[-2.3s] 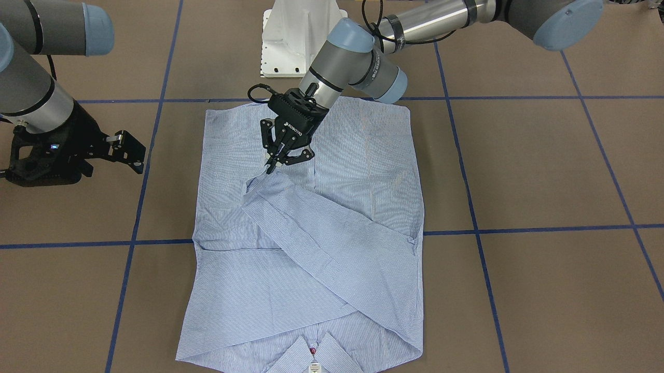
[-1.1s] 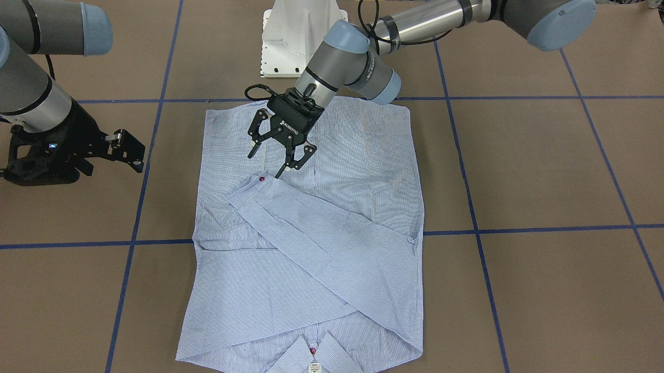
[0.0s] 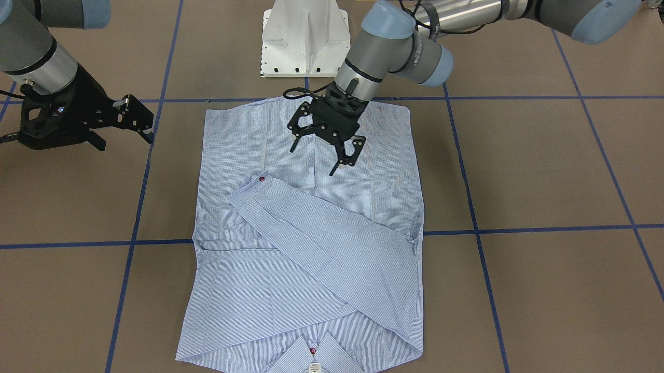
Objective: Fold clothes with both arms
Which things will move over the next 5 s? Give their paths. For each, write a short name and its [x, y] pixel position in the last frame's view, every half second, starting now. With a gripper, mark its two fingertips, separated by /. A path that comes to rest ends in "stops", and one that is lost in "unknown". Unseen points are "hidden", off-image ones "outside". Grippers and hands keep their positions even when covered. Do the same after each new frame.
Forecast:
robot's left gripper: [342, 173]/[307, 152] [414, 161]/[376, 145] [455, 152]/[417, 140] [462, 145]/[424, 133] [459, 144]/[421, 132] [451, 141]/[413, 128] [447, 140]/[410, 127] stops
robot's right gripper: [155, 139]/[112, 147] [177, 128]/[139, 137] [202, 119]/[165, 127] [223, 115]/[187, 122] [228, 114]/[193, 120] [225, 115]/[191, 119] [226, 114]/[195, 117] [226, 115]/[197, 118] [222, 115]/[199, 117] [216, 115]/[207, 116] [213, 115]/[212, 115]

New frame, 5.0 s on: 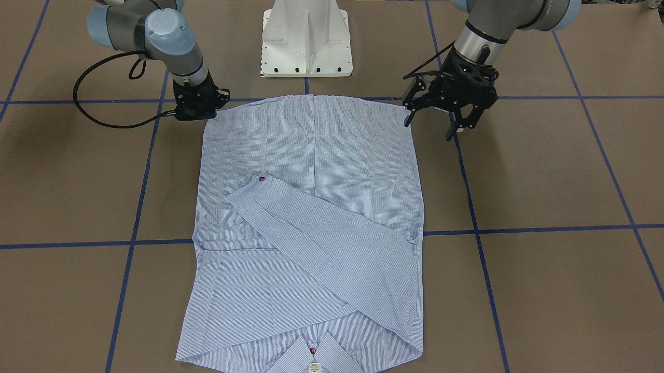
robot's left gripper: [445, 140]/[407, 127] [444, 139]/[407, 130] [431, 123]/[399, 120] [427, 121]/[399, 121] [419, 120]/[400, 120] [413, 114]/[397, 115] stops
robot's right gripper: [213, 115]/[212, 115] [216, 108]/[216, 108] [218, 103]/[217, 103] stops

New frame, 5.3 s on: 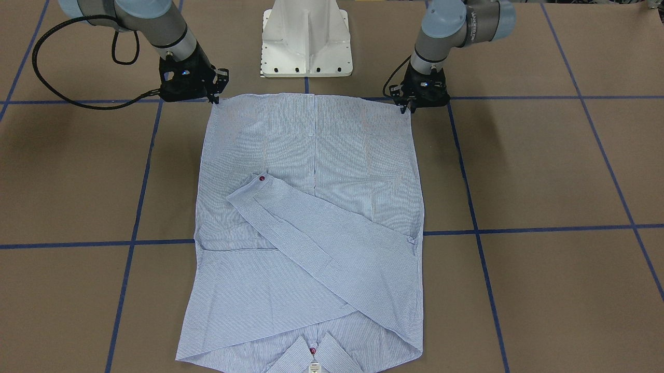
light blue striped shirt: [308, 239] [308, 239] [308, 239] [310, 229] [313, 215] [316, 200] [317, 199] [318, 202] [320, 212] [322, 222] [324, 229]
robot's left gripper: [411, 112]/[402, 113] [411, 113]/[403, 113] [407, 112]/[404, 112] [406, 108]/[406, 108] [409, 83]/[408, 83] [396, 59]/[395, 59] [388, 56]/[388, 56] [400, 76]/[400, 76] [422, 96]/[421, 96] [432, 111]/[432, 111] [442, 129]/[442, 130]
robot's right gripper: [217, 102]/[216, 102] [217, 102]/[216, 102] [217, 102]/[216, 102] [216, 102]/[215, 102] [213, 92]/[212, 92] [209, 73]/[208, 73] [211, 80]/[210, 80] [209, 107]/[208, 107] [210, 131]/[209, 131] [197, 153]/[196, 153] [195, 172]/[194, 173]

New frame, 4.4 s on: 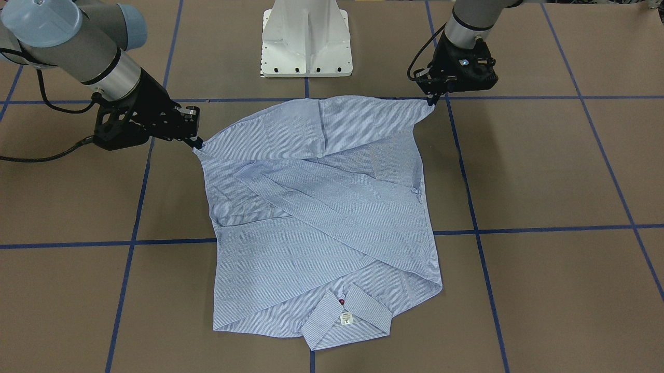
light blue striped shirt: [322, 221] [323, 228] [325, 236] [326, 242] [326, 248] [326, 253] stops
robot's left gripper: [432, 108]/[431, 108] [441, 127]/[441, 128] [450, 147]/[449, 147] [458, 173]/[458, 173] [464, 203]/[463, 203] [463, 223]/[462, 223] [472, 237]/[472, 237] [474, 239]/[474, 239] [473, 239]/[473, 240] [469, 242]/[468, 242] [469, 246]/[469, 246]
robot's right gripper: [198, 150]/[197, 150] [195, 170]/[194, 170] [195, 191]/[194, 191] [202, 224]/[201, 224] [205, 257]/[204, 257] [205, 273]/[204, 273] [205, 282]/[204, 282] [202, 284]/[201, 284] [205, 284]/[204, 284] [213, 287]/[211, 287] [220, 286]/[219, 286]

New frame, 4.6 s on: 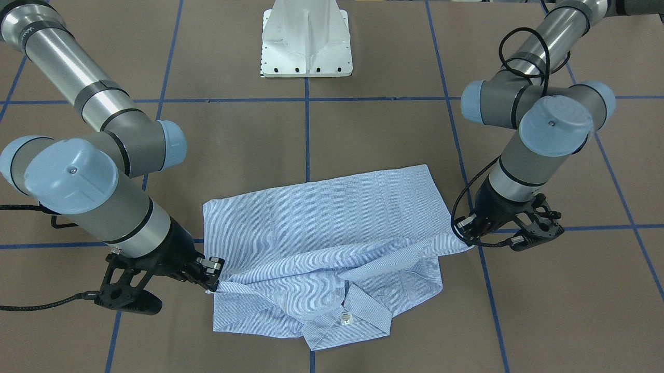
light blue striped shirt: [327, 254] [327, 254] [327, 254] [327, 254] [327, 255] [327, 255] [327, 255] [327, 255] [327, 255] [323, 252] [312, 246]
robot's left gripper: [468, 242]/[468, 243] [470, 246]/[469, 246] [472, 250]/[471, 251] [480, 248]/[458, 256] [496, 245]/[460, 257] [494, 240]/[457, 252] stops
robot's right gripper: [214, 287]/[213, 287] [219, 287]/[218, 287] [209, 289]/[208, 289] [217, 291]/[199, 289] [224, 276]/[185, 272] [219, 239]/[183, 237] [234, 207]/[198, 205] [235, 205]/[201, 203] [231, 208]/[199, 205] [216, 208]/[213, 208] [196, 182]/[196, 182]

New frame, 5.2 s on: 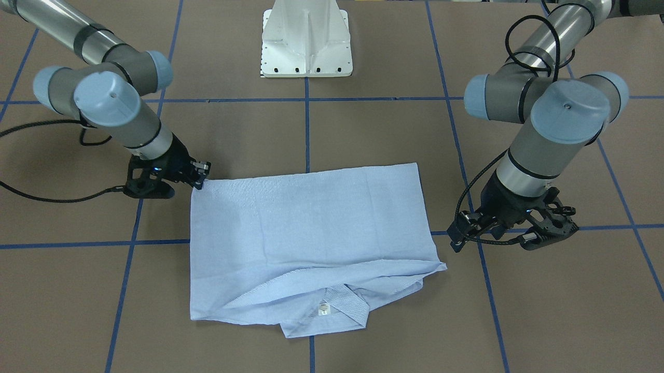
light blue striped shirt: [309, 245] [274, 207] [239, 170] [219, 148] [219, 149] [219, 150] [219, 150] [219, 150] [219, 150] [222, 152] [227, 156]
robot's left gripper: [492, 237]/[455, 247] [489, 235]/[451, 244] [486, 231]/[448, 240] [466, 215]/[429, 222] [400, 161]/[368, 165] [358, 126]/[329, 131] [354, 132]/[326, 137] [352, 136]/[328, 141] [349, 139]/[327, 145] [340, 142]/[333, 144] [336, 141]/[335, 142]
robot's right gripper: [183, 163]/[182, 163] [155, 97]/[155, 97] [162, 60]/[161, 60] [171, 49]/[163, 50] [181, 68]/[153, 71] [182, 84]/[149, 89] [184, 86]/[152, 92] [184, 87]/[151, 93] [183, 87]/[150, 93] stops

